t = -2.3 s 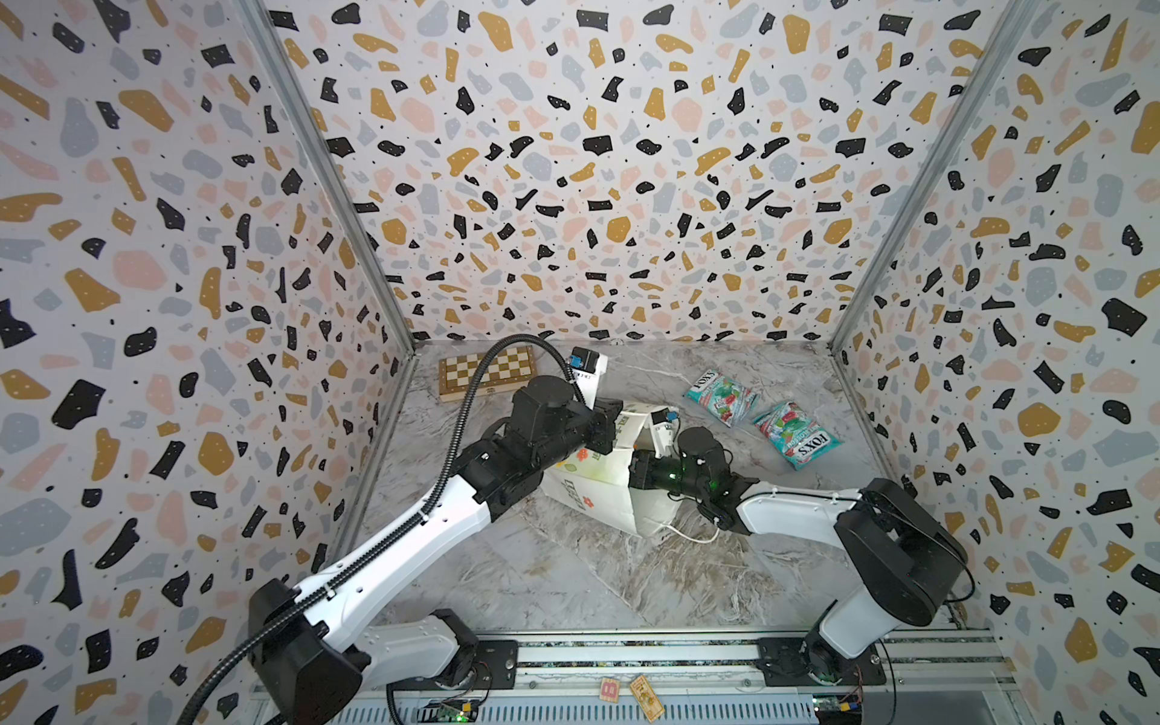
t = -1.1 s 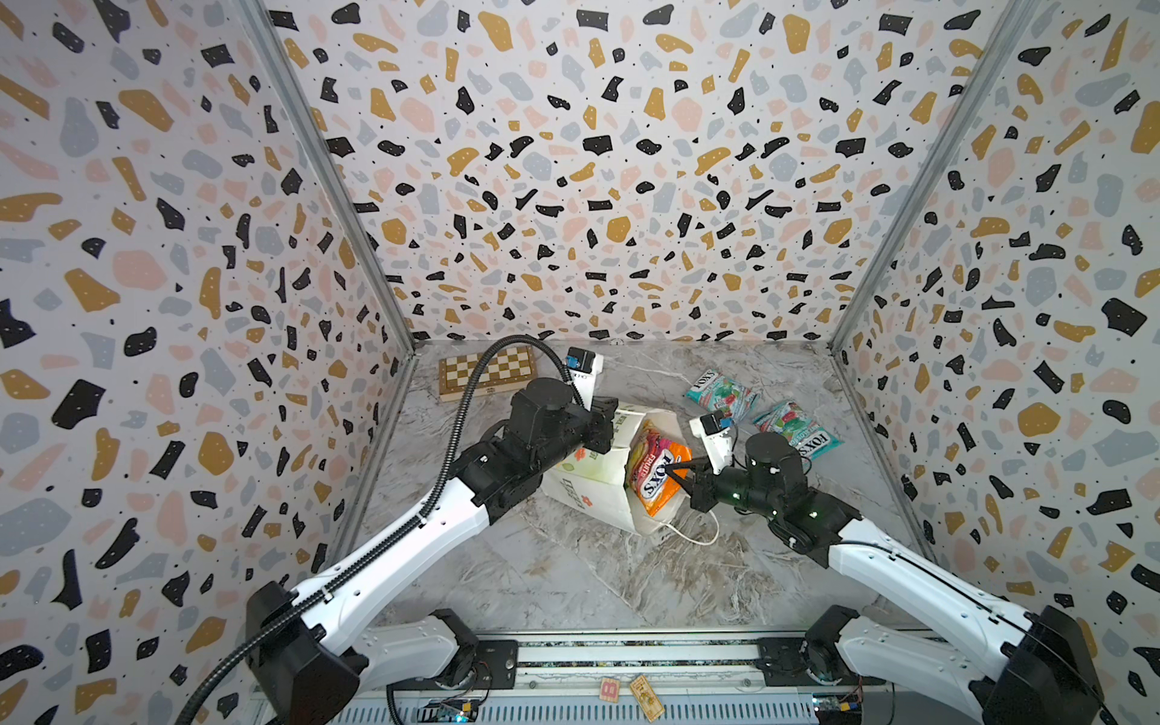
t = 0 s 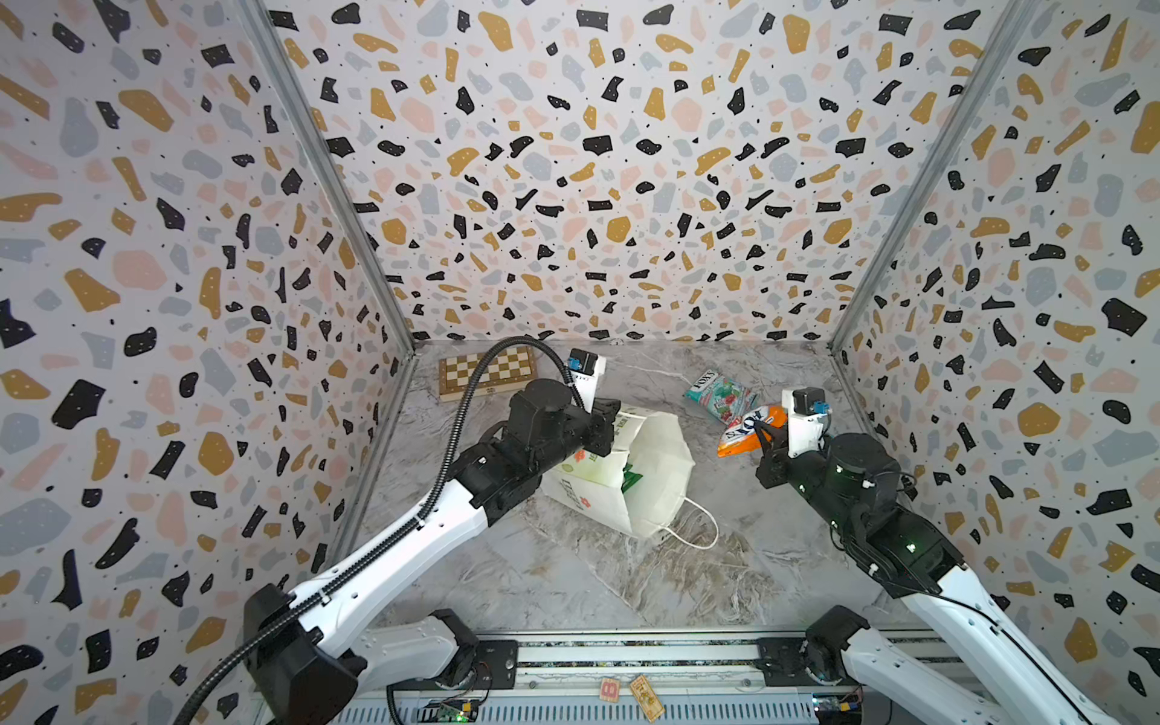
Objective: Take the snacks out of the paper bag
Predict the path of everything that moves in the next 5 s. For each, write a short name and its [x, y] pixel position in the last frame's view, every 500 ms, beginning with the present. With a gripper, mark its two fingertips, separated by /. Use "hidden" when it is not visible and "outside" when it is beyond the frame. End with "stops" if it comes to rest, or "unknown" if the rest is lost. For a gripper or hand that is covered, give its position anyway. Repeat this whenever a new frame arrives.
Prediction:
orange candy packet: [750, 431] [763, 433] [723, 431] [710, 438] stops
robot's right gripper: [756, 423]/[757, 422] [764, 428]/[765, 428] [724, 425]/[724, 425] [705, 436]/[706, 436] [714, 442]/[715, 442] [714, 445]/[730, 446] [731, 431]/[757, 434] [701, 444]/[719, 433] [650, 499]/[662, 483] [618, 492]/[635, 479] [611, 473]/[629, 469]

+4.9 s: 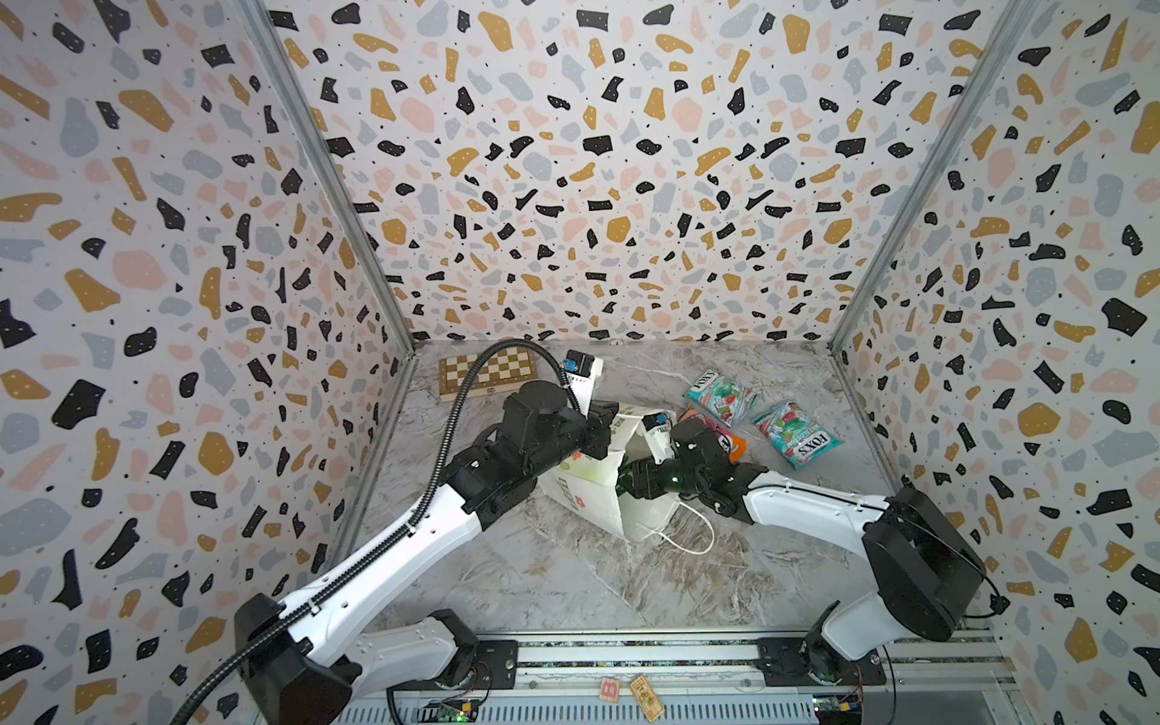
yellow-green candy packet: hidden hidden hidden hidden hidden hidden [624, 470] [639, 466] [669, 456] [719, 435] [766, 435]
robot's right gripper: [612, 476]/[630, 470] [608, 466]/[625, 466] [605, 458]/[622, 460] [597, 455]/[612, 459] [600, 458]/[601, 458] [608, 457]/[608, 457] [622, 458]/[623, 458] [647, 462]/[648, 461] [681, 454]/[682, 453] [736, 434]/[737, 434] [782, 431]/[783, 431]

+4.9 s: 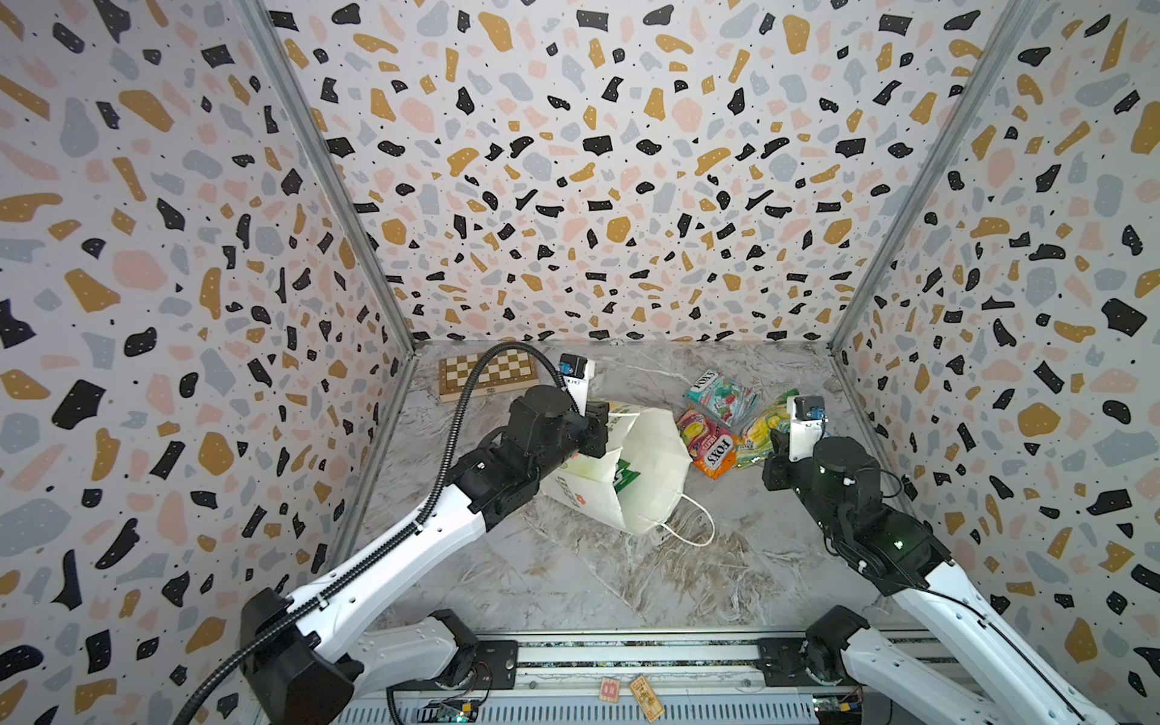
yellow-green candy packet: [767, 430] [763, 455] [754, 469] [755, 473] [756, 477] [758, 488] stops
robot's right gripper: [773, 431]/[774, 431] [771, 454]/[772, 455] [763, 463]/[764, 464] [765, 463]/[782, 467] [778, 464]/[808, 474] [760, 459]/[788, 466] [689, 479]/[705, 465] [637, 507]/[652, 488] [617, 490]/[637, 476] [612, 481]/[634, 475] [607, 476]/[627, 473]

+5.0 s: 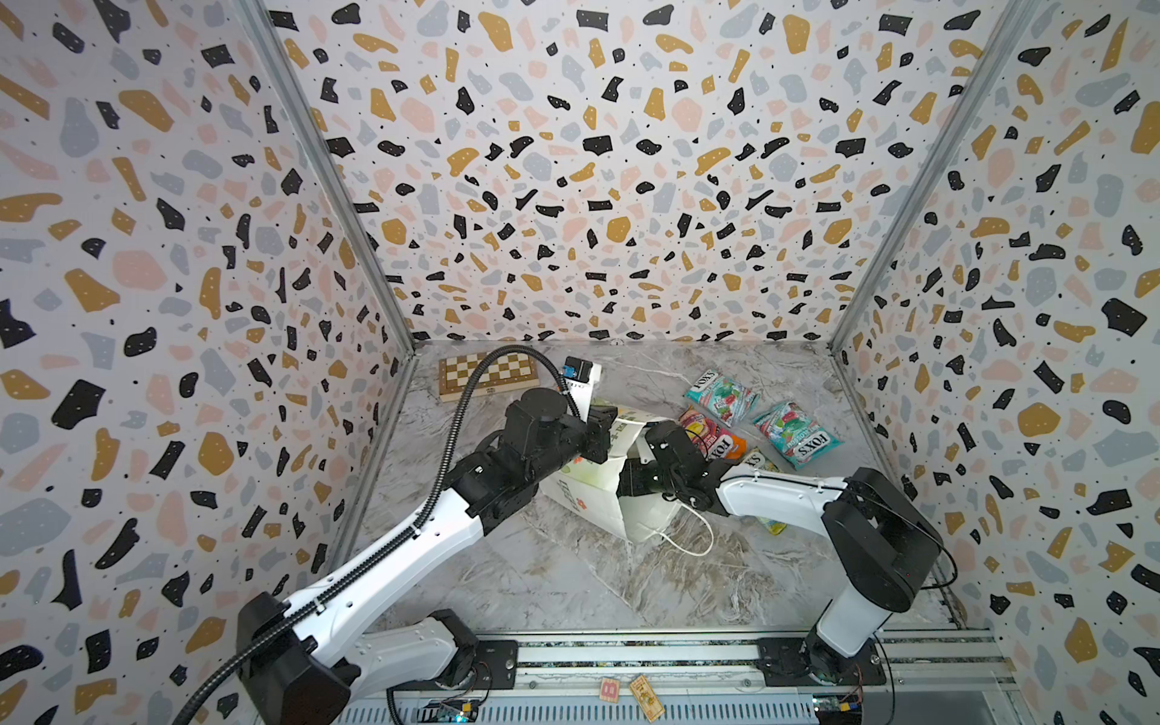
white paper bag: [609, 473] [605, 475] [605, 471] [605, 471] [605, 468] [604, 466] [604, 466] [601, 468] [594, 473] [583, 472] [580, 473]
green and yellow candy packet: hidden hidden hidden hidden [625, 471] [646, 468] [682, 452] [732, 441] [750, 456] [694, 484] [671, 502]
green and yellow candy packet: hidden hidden hidden hidden hidden [604, 477] [604, 477] [600, 478] [589, 481] [575, 479] [571, 480]
robot's left gripper: [615, 411]/[617, 411] [617, 412]/[618, 412] [617, 412]/[618, 412] [608, 409]/[609, 409] [600, 406]/[602, 407] [597, 405]/[598, 406] [595, 405]/[597, 405] [591, 402]/[593, 403] [580, 406]/[582, 406] stops
robot's right gripper: [607, 476]/[627, 473] [598, 471]/[617, 473] [602, 474]/[604, 474] [608, 467]/[609, 467] [628, 461]/[629, 461] [654, 462]/[655, 462] [694, 439]/[695, 438] [742, 431]/[743, 431] [741, 453]/[742, 452] [697, 479]/[697, 479] [690, 490]/[691, 490]

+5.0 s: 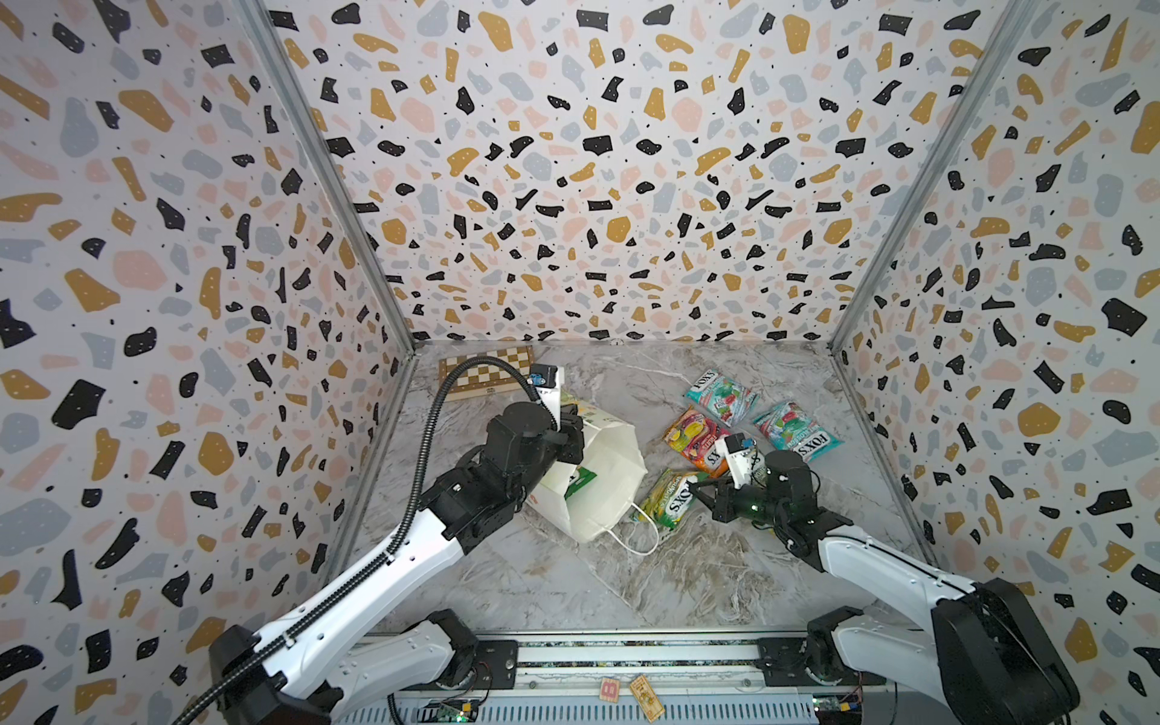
robot's right gripper: [690, 488]/[690, 488] [697, 498]/[697, 497] [698, 496]/[722, 493] [680, 486]/[702, 474] [621, 526]/[633, 505] [583, 516]/[598, 502] [572, 501]/[592, 498] [570, 492]/[586, 496] [565, 478]/[572, 481] [568, 473]/[569, 473] [572, 467]/[573, 467]

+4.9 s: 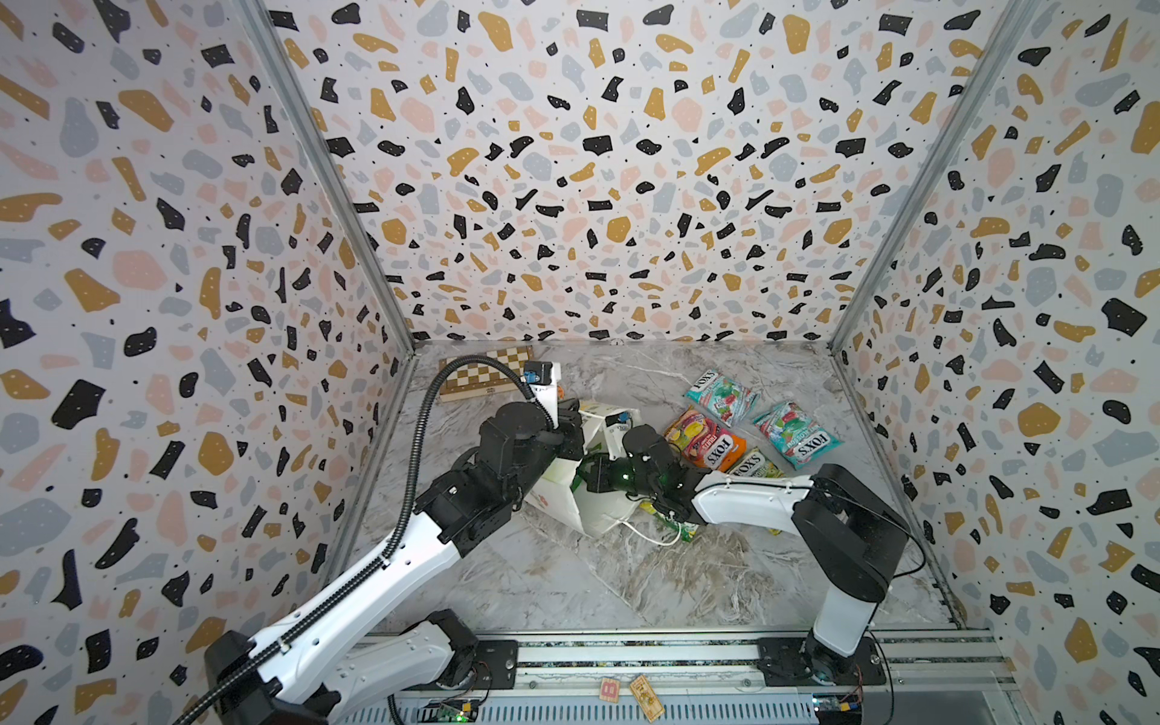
white paper bag: [575, 468] [573, 462] [563, 458] [535, 463] stops
green and yellow candy packet: [576, 478] [584, 477] [604, 471] [644, 459] [712, 451] [729, 491] [725, 513] [726, 525] [730, 533] [741, 539] [745, 546]
robot's right gripper: [572, 466]/[572, 466] [578, 468]/[579, 468] [602, 459]/[603, 459] [639, 447]/[640, 446] [706, 437]/[707, 437] [725, 480]/[726, 480] [725, 504]/[726, 504] [734, 520]/[735, 520] [737, 525]/[756, 528] [749, 511]/[782, 522] [754, 496]/[791, 508]

